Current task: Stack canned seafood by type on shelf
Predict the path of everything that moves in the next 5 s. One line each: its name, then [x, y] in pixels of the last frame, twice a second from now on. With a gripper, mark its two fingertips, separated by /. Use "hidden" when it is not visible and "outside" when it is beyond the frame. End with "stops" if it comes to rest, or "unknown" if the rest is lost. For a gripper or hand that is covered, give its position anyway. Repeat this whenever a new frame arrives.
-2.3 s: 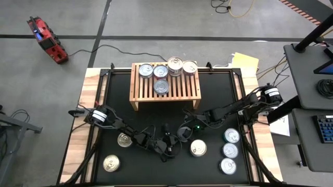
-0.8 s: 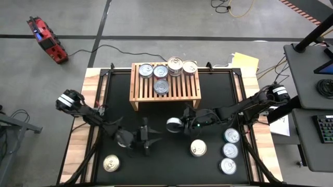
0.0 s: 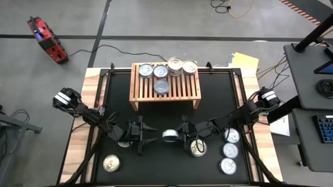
silver seafood can: [170, 136] [168, 136] [163, 137] [163, 137] [163, 138] [163, 139] [164, 138] [164, 138] [162, 135] [158, 132] [156, 130]
left gripper: [158, 130]/[158, 139] [159, 129]/[159, 141] [160, 131]/[159, 144] [161, 130]/[160, 143] [162, 131]/[161, 144] [164, 133]/[163, 145] [164, 134]/[163, 143] [163, 134]/[163, 141] [161, 133]/[161, 139] [158, 132]/[156, 136] [156, 133]/[154, 134]
right gripper: [174, 131]/[174, 139] [172, 132]/[172, 140] [167, 133]/[168, 141] [167, 134]/[168, 141] [167, 134]/[168, 142] [167, 135]/[168, 143] [167, 134]/[168, 145] [167, 132]/[169, 146] [170, 131]/[173, 145] [174, 133]/[177, 145] [173, 133]/[177, 144]

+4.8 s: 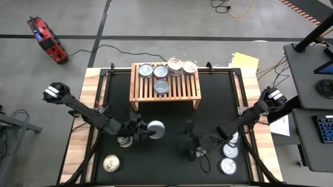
silver seafood can: [156, 129] [156, 132] [156, 134] [156, 134] [155, 131] [157, 124] [162, 112] [169, 101] [176, 90] stops
left gripper: [156, 132]/[153, 133] [156, 133]/[154, 135] [156, 135]/[155, 136] [157, 136]/[155, 135] [156, 138]/[153, 131] [153, 139]/[152, 127] [150, 136]/[151, 123] [146, 133]/[148, 120] [143, 130]/[145, 117] stops
right gripper: [176, 133]/[180, 145] [169, 133]/[173, 142] [162, 133]/[165, 138] [158, 133]/[161, 136] [158, 131]/[160, 134] [160, 124]/[162, 127] [165, 112]/[167, 116] [172, 100]/[173, 105] [178, 89]/[178, 93] stops

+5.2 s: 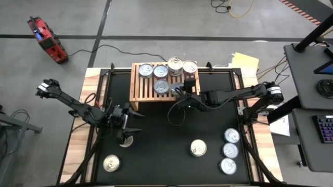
left gripper: [143, 130]/[145, 116] [143, 130]/[145, 116] [143, 130]/[145, 116] [143, 131]/[145, 117] [145, 132]/[147, 119] [149, 136]/[150, 122] [152, 139]/[154, 125] [155, 141]/[156, 128] [157, 142]/[157, 129] stops
right gripper: [178, 87]/[178, 92] [177, 86]/[177, 93] [175, 82]/[174, 93] [177, 81]/[174, 93] [181, 91]/[178, 102] [187, 112]/[185, 122] [194, 133]/[191, 141] [197, 146]/[195, 153] stops

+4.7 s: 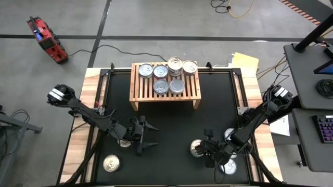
left gripper: [159, 144]/[159, 130] [159, 144]/[159, 130] [159, 144]/[160, 130] [159, 144]/[160, 130] [159, 144]/[160, 130] [160, 145]/[162, 131] [166, 149]/[167, 135] [174, 152]/[174, 141] [179, 152]/[180, 146] [183, 150]/[185, 148] [188, 149]/[191, 147]
right gripper: [195, 147]/[196, 153] [195, 146]/[196, 153] [195, 145]/[197, 153] [195, 144]/[197, 153] [199, 142]/[202, 154] [203, 142]/[205, 154] [205, 143]/[207, 154] [207, 143]/[209, 153] [211, 142]/[212, 152] stops

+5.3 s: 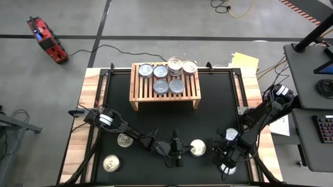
right gripper: [213, 141]/[212, 150] [213, 141]/[212, 148] [213, 141]/[212, 148] [212, 141]/[211, 150] [211, 142]/[210, 152] [211, 144]/[211, 153] [208, 146]/[209, 153] [204, 147]/[207, 152] [202, 148]/[204, 151] [200, 149]/[202, 149] [199, 150]/[201, 147]

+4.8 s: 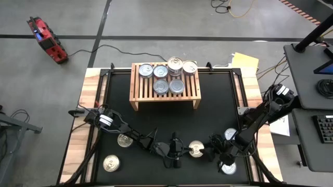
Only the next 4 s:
gold-lidded can with blue label: [196, 149] [196, 148] [196, 147] [196, 146] [196, 136] [195, 118] [191, 91] [190, 79] [188, 67]
left gripper: [190, 150]/[193, 149] [190, 150]/[192, 151] [190, 150]/[191, 151] [189, 150]/[190, 152] [187, 149]/[188, 152] [180, 147]/[182, 149] [161, 138]/[163, 139] [158, 135]/[160, 136] [155, 132]/[157, 133]
right gripper: [199, 150]/[201, 148] [198, 150]/[201, 145] [198, 150]/[200, 144] [199, 149]/[201, 143] [199, 139]/[201, 134] [198, 121]/[200, 116] [194, 94]/[196, 91] [192, 80]/[194, 80] [191, 67]/[192, 69]

